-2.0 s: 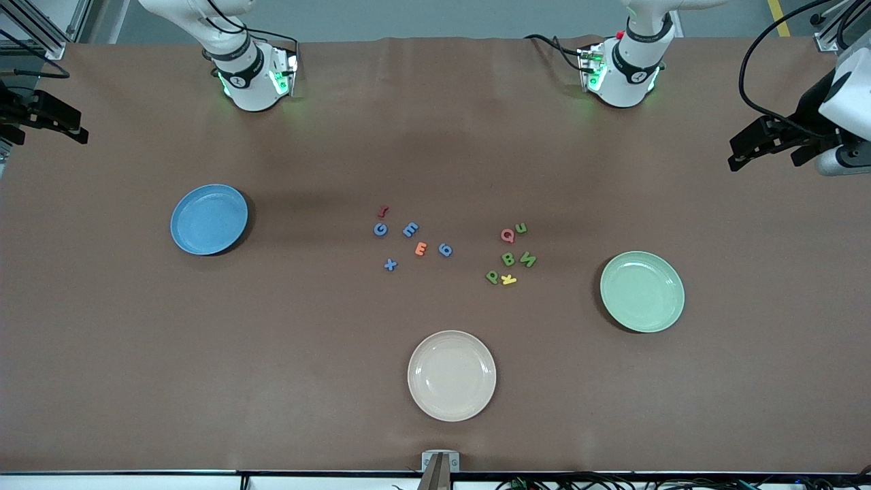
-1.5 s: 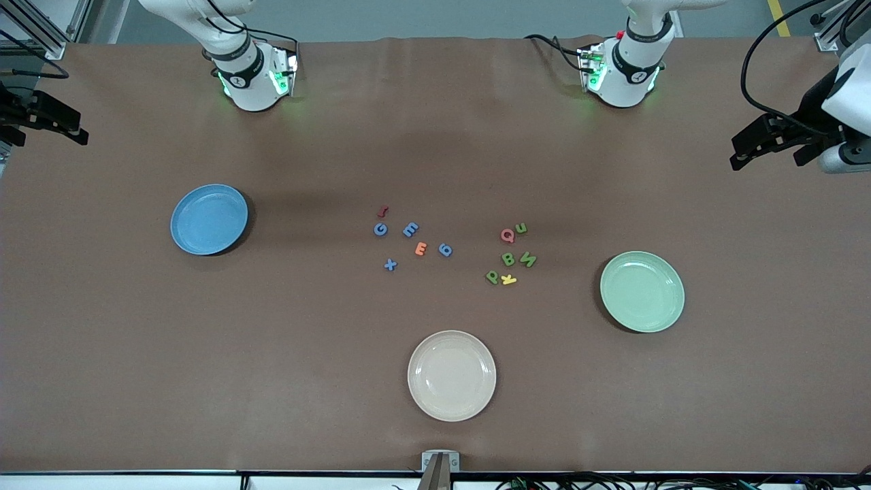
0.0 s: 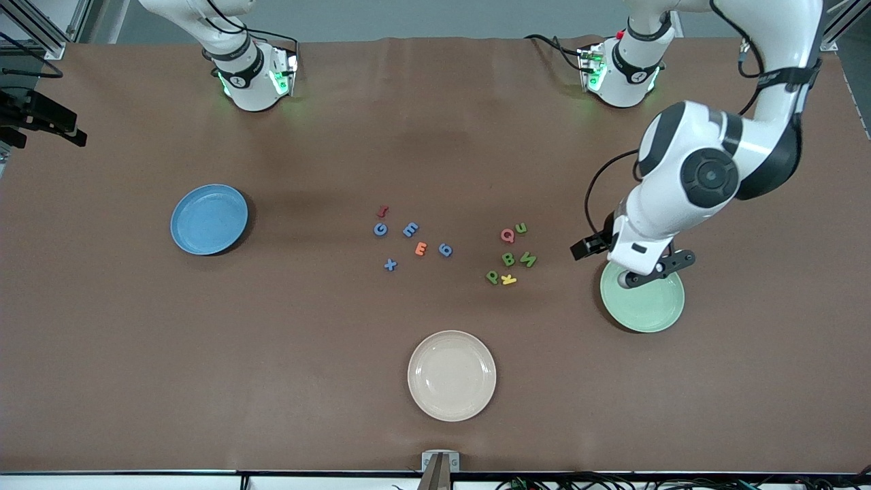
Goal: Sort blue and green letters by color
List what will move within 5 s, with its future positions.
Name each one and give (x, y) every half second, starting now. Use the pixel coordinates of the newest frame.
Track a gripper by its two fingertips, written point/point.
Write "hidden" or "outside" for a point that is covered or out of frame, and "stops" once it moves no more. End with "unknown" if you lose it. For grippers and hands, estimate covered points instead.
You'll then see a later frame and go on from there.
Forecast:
green letter M: (528, 259) (528, 259) (528, 259) (528, 259) hidden hidden hidden (659, 283) (661, 284) hidden hidden
robot's left gripper: (578, 255)/(616, 240) (540, 281)/(566, 262) (525, 271)/(544, 252) (524, 267)/(541, 250) (522, 269)/(536, 255) (526, 269)/(535, 260) (571, 275)/(580, 266) (643, 288)/(653, 280) (658, 293)/(669, 286) (656, 300)/(670, 291) (632, 303)/(663, 287)
robot's right gripper: (29, 143)/(84, 141) (34, 154)/(88, 152) (96, 224)/(144, 222) (230, 254)/(271, 265) (329, 253)/(363, 269) (364, 262)/(394, 276) (378, 261)/(401, 271) (381, 262)/(397, 270) (379, 261)/(388, 265) (323, 258)/(333, 261) (237, 237)/(247, 238)

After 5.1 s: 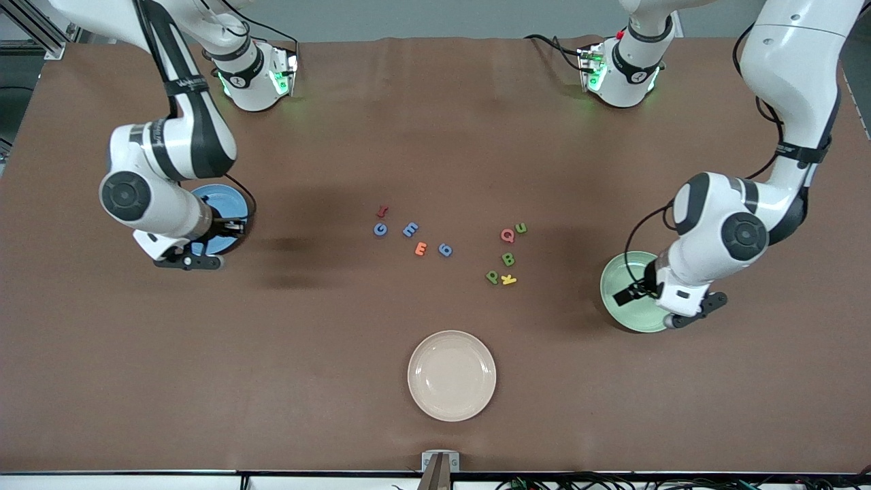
green letter B: (508, 259) (508, 259) (508, 259) hidden hidden hidden hidden (645, 286) (653, 292) stops
robot's left gripper: (620, 300)/(651, 284) (553, 281)/(585, 270) (510, 260)/(532, 250) (502, 263)/(519, 254) (500, 262)/(514, 255) (505, 265)/(514, 260) (560, 274)/(571, 269) (646, 285)/(656, 281) (660, 295)/(671, 291) stops
robot's right gripper: (225, 233)/(236, 234) (191, 226)/(201, 225) (199, 218)/(208, 217) (190, 217)/(219, 214) (211, 221)/(247, 223) (297, 216)/(331, 226) (357, 216)/(391, 223) (368, 223)/(399, 227) (367, 225)/(397, 228) stops

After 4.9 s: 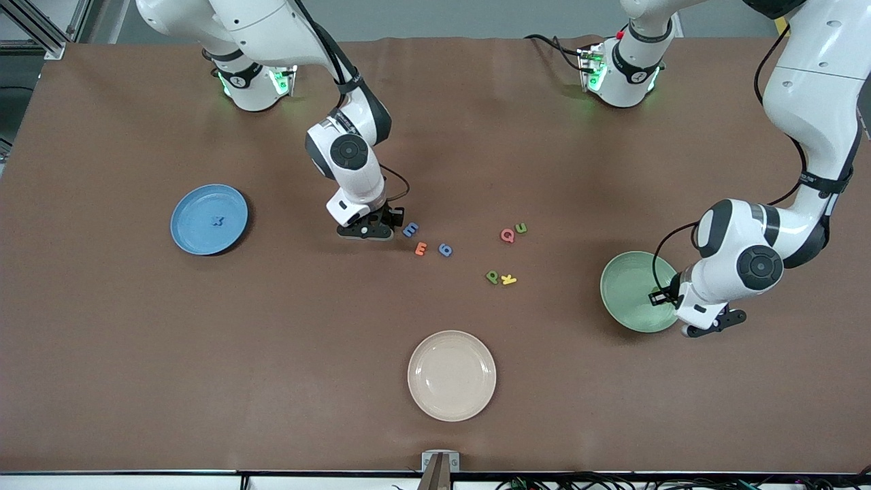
blue letter G: hidden hidden hidden (288, 219) (219, 207) hidden (234, 218) stops
robot's left gripper: (656, 298)/(667, 295) (655, 296)/(665, 293) (653, 301)/(683, 290) (626, 299)/(660, 287) (573, 295)/(607, 280) (506, 292)/(532, 276) (486, 292)/(504, 275) (487, 290)/(502, 273) (488, 287)/(501, 271) (489, 284)/(501, 269) (491, 280)/(498, 273)
robot's right gripper: (369, 228)/(392, 229) (373, 230)/(386, 231) (352, 228)/(365, 229) (261, 230)/(275, 229) (199, 211)/(214, 209) (193, 206)/(216, 204) (183, 207)/(221, 203) (175, 209)/(213, 207) (169, 213)/(209, 211) (163, 201)/(201, 201) (119, 185)/(161, 185)

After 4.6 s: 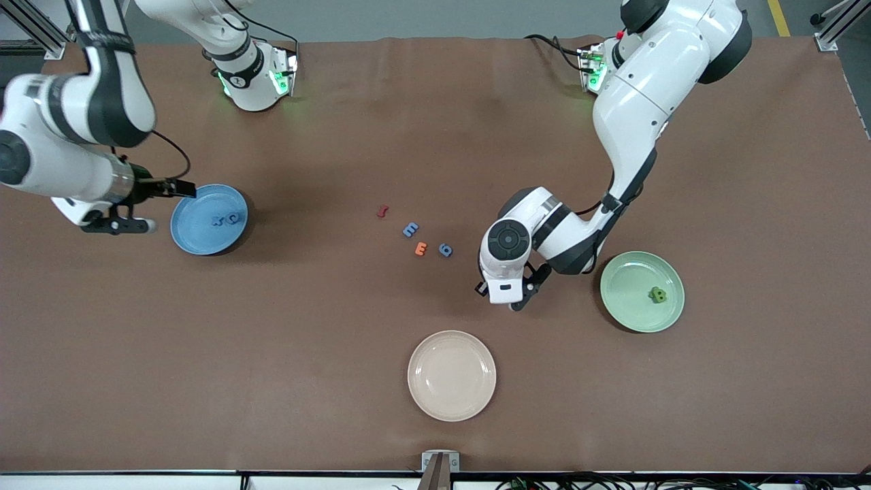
robot's left gripper: (490, 284)/(501, 270) (492, 281)/(498, 274) (520, 295)/(527, 287) (585, 316)/(593, 309) (641, 317)/(649, 310) (661, 309)/(670, 303) (659, 302)/(667, 297) (661, 298)/(670, 292) (659, 301)/(668, 296) (660, 301)/(669, 296) (654, 306)/(680, 291)
robot's right gripper: (154, 193)/(193, 194) (113, 186)/(156, 186) (122, 185)/(163, 190) (206, 174)/(242, 197) (302, 176)/(324, 208) (362, 185)/(386, 210) (384, 206)/(406, 222) (392, 223)/(413, 237) (399, 219)/(420, 232) stops

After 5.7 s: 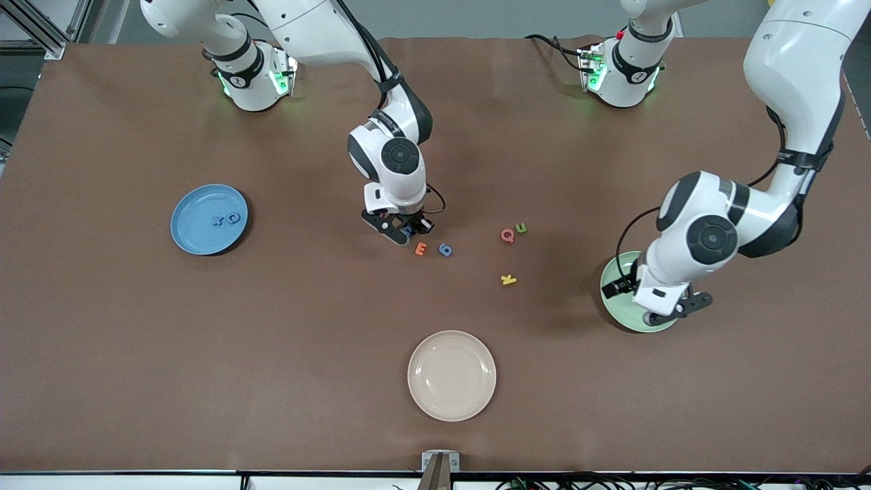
blue letter m: (410, 230) hidden hidden hidden (188, 201) (213, 209) hidden hidden (214, 208) stops
robot's left gripper: (611, 292)/(646, 278) (570, 273)/(602, 261) (530, 255)/(558, 241) (523, 251)/(549, 237) (515, 241)/(540, 228) (515, 240)/(538, 228) (511, 234)/(533, 222) (517, 231)/(527, 226) (532, 241)/(540, 236) (587, 260)/(596, 255) (645, 274)/(655, 271)
robot's right gripper: (406, 225)/(414, 230) (383, 212)/(391, 217) (300, 194)/(310, 198) (230, 198)/(240, 201) (181, 196)/(192, 197) (176, 194)/(209, 199) (219, 197)/(253, 207) (285, 194)/(315, 212) (361, 212)/(388, 235) (411, 239)/(435, 261) (431, 238)/(450, 255)

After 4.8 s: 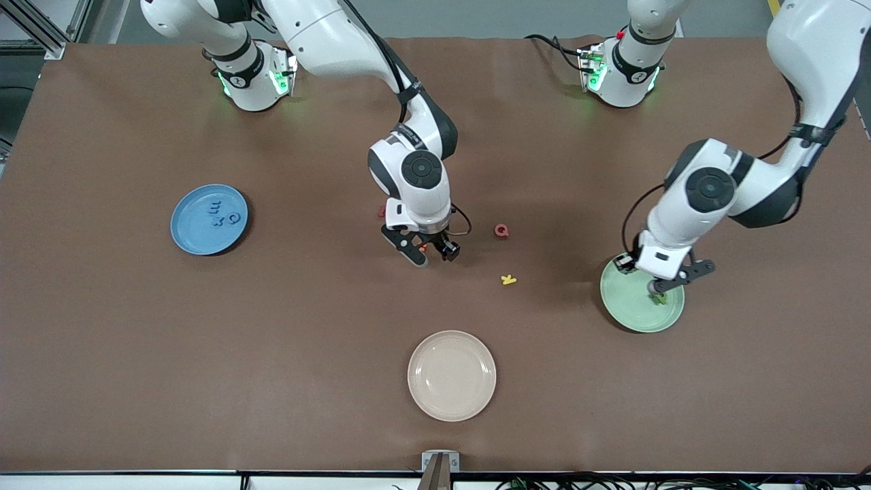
green letter u: hidden (664, 274) (668, 285) (662, 289) (661, 290) (659, 290) (657, 291) (657, 292) (656, 293) hidden hidden
robot's left gripper: (625, 270)/(634, 266) (665, 280)/(675, 277) (669, 292)/(679, 289) (663, 295)/(673, 293) (664, 297)/(674, 294) (658, 296)/(668, 294) (658, 297)/(668, 294) (652, 300)/(679, 292) (660, 309)/(697, 300) (680, 305)/(722, 294) (682, 301)/(728, 290)
robot's right gripper: (426, 240)/(445, 257) (438, 236)/(456, 252) (440, 240)/(457, 255) (439, 242)/(455, 257) (436, 246)/(451, 259) (439, 249)/(449, 258) (435, 249)/(445, 258) (385, 248)/(397, 256) (300, 213)/(315, 218) (227, 200)/(241, 202) (187, 188)/(200, 189)

